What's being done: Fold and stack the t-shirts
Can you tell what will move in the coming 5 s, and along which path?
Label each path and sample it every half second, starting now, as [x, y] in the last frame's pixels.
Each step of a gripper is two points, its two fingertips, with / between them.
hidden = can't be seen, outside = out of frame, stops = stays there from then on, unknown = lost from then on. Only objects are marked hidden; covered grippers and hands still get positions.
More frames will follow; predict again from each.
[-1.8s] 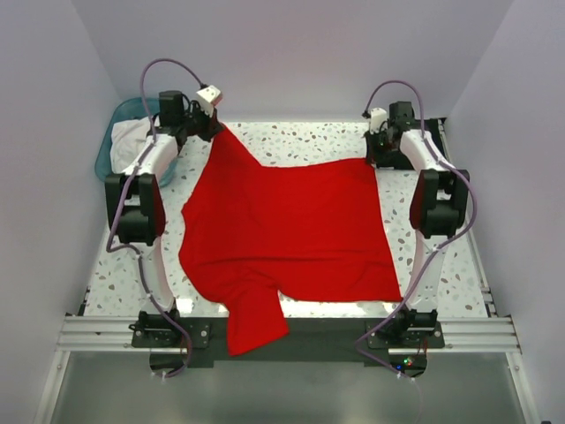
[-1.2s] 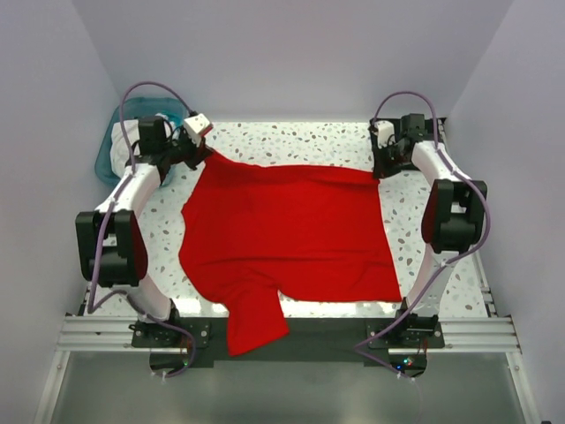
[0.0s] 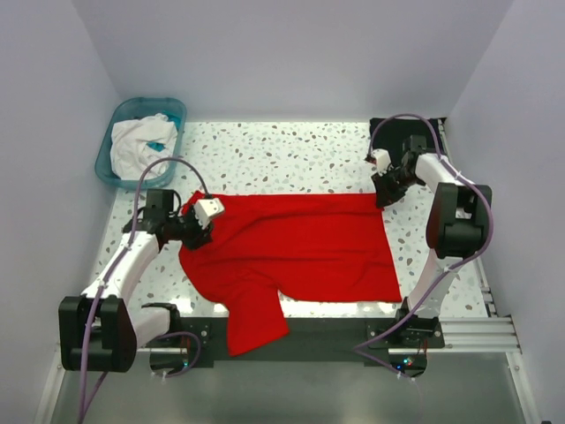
robot's left gripper: [208, 233]/[212, 240] [209, 196]/[216, 205] [215, 196]/[222, 204] [223, 207]/[224, 209] [223, 210]/[223, 210] [224, 210]/[224, 210] [223, 211]/[223, 211] [227, 221]/[227, 221] [221, 204]/[226, 210] [222, 211]/[222, 211] [244, 238]/[244, 238]
robot's right gripper: [376, 206]/[378, 205] [376, 195]/[383, 188] [369, 209]/[375, 203] [374, 216]/[377, 213] [372, 211]/[377, 205] [365, 205]/[371, 197] [369, 208]/[372, 203] [374, 214]/[374, 214] [377, 226]/[380, 220] [376, 225]/[380, 217] [369, 209]/[374, 202]

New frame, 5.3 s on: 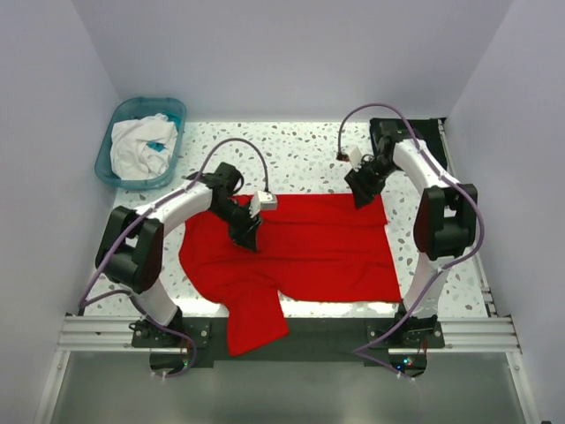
robot's left gripper: [255, 244]/[256, 250] [187, 197]/[192, 198] [189, 203]/[190, 203] [189, 207]/[189, 207] [195, 208]/[195, 208] [193, 209]/[193, 209] [192, 206]/[192, 206] [193, 201]/[193, 201] [192, 200]/[192, 200] [195, 199]/[195, 199] [198, 201]/[198, 201]
robot's right gripper: [355, 208]/[361, 200] [290, 210]/[293, 201] [238, 232]/[240, 223] [208, 225]/[214, 216] [198, 220]/[207, 210] [202, 216]/[208, 210] [205, 215]/[205, 215] [203, 217]/[204, 216] [197, 210]/[203, 203] [200, 206]/[203, 203] [201, 204]/[201, 204]

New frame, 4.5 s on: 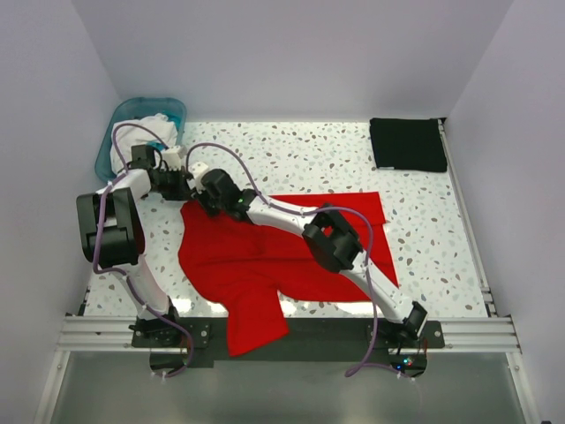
red t-shirt: [282, 255] [281, 255] [280, 255] [280, 254] [280, 254] [278, 250] [278, 236] stops
robot's left gripper: [195, 199]/[195, 199] [198, 201]/[198, 201] [194, 193]/[194, 193] [184, 170]/[188, 170] [203, 194]/[205, 195] [197, 193]/[198, 194] [202, 173]/[209, 176] [209, 206]/[214, 210] [210, 213]/[214, 217] [211, 218]/[213, 220] [212, 220]/[212, 220]
robot's right gripper: [200, 206]/[203, 203] [201, 204]/[201, 204] [199, 209]/[201, 206] [232, 182]/[238, 178] [324, 190]/[328, 187] [353, 201]/[356, 198] [345, 181]/[354, 174] [280, 185]/[287, 178] [247, 220]/[254, 214] [249, 218]/[253, 213] [253, 219]/[253, 219]

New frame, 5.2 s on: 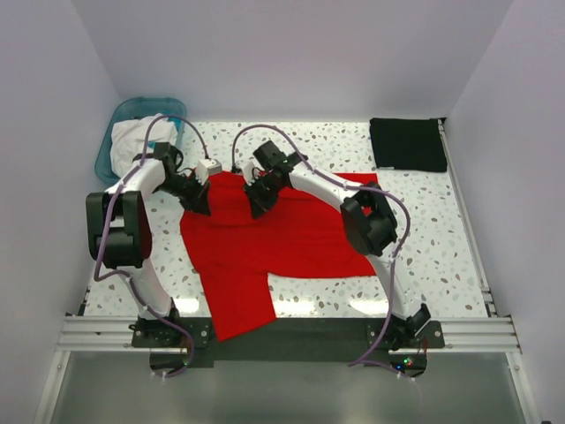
red t-shirt: [278, 235] [278, 235] [278, 235] [278, 235] [278, 235] [278, 235] [275, 227] stops
robot's left gripper: [211, 215]/[211, 215] [211, 220]/[211, 220] [210, 222]/[210, 222] [210, 229]/[210, 229] [205, 218]/[208, 223] [203, 195]/[209, 198] [198, 178]/[207, 182] [201, 221]/[205, 238] [210, 281]/[205, 298] [214, 282]/[207, 299] [216, 286]/[209, 297]
robot's right gripper: [253, 218]/[253, 218] [255, 221]/[255, 221] [253, 221]/[253, 221] [256, 225]/[256, 225] [279, 211]/[283, 206] [342, 191]/[347, 189] [337, 182]/[349, 174] [358, 224]/[369, 206] [377, 279]/[381, 266] [376, 272]/[377, 267] [377, 267]/[377, 267]

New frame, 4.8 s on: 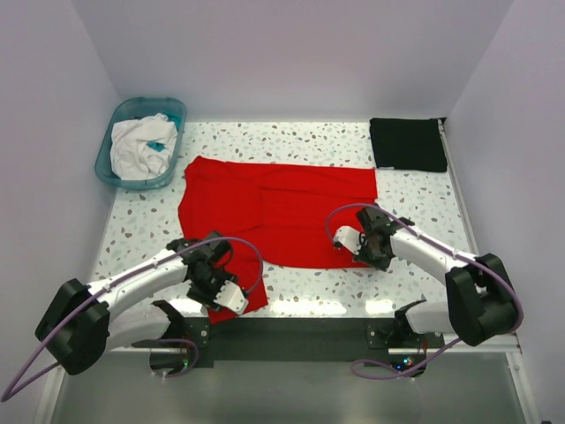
red t-shirt: [274, 224] [274, 225] [276, 221] [278, 215] [280, 208] stops
robot's left gripper: [215, 286]/[206, 301] [213, 290]/[213, 290] [207, 271]/[207, 271] [208, 214]/[208, 214] [213, 196]/[213, 196] [215, 184]/[215, 184] [216, 184]/[216, 184] [216, 184]/[216, 184] [200, 175]/[204, 183] [186, 210]/[193, 217] [188, 213]/[195, 219]
robot's right gripper: [377, 267]/[377, 267] [376, 268]/[376, 268] [382, 270]/[382, 270] [379, 245]/[379, 245] [378, 222]/[378, 222] [377, 217]/[377, 217] [375, 216]/[375, 216] [375, 216]/[375, 216] [376, 216]/[381, 207] [369, 227]/[374, 222] [372, 232]/[383, 229]

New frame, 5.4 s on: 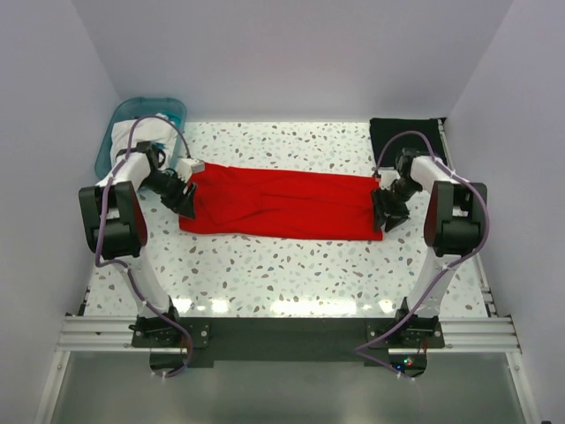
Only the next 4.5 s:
robot's left gripper: [188, 213]/[196, 218] [189, 214]/[196, 219] [190, 216]/[196, 220] [194, 220]/[194, 220] [192, 219]/[192, 219] [194, 227]/[196, 228] [193, 202]/[200, 206] [211, 225]/[215, 227] [212, 182]/[216, 183] [217, 147]/[226, 151]
robot's right gripper: [374, 231]/[384, 231] [372, 232]/[378, 233] [377, 232]/[377, 232] [378, 233]/[378, 233] [384, 246]/[384, 246] [387, 246]/[389, 246] [378, 225]/[385, 224] [359, 207]/[362, 206] [354, 242]/[356, 240] [345, 228]/[347, 226]

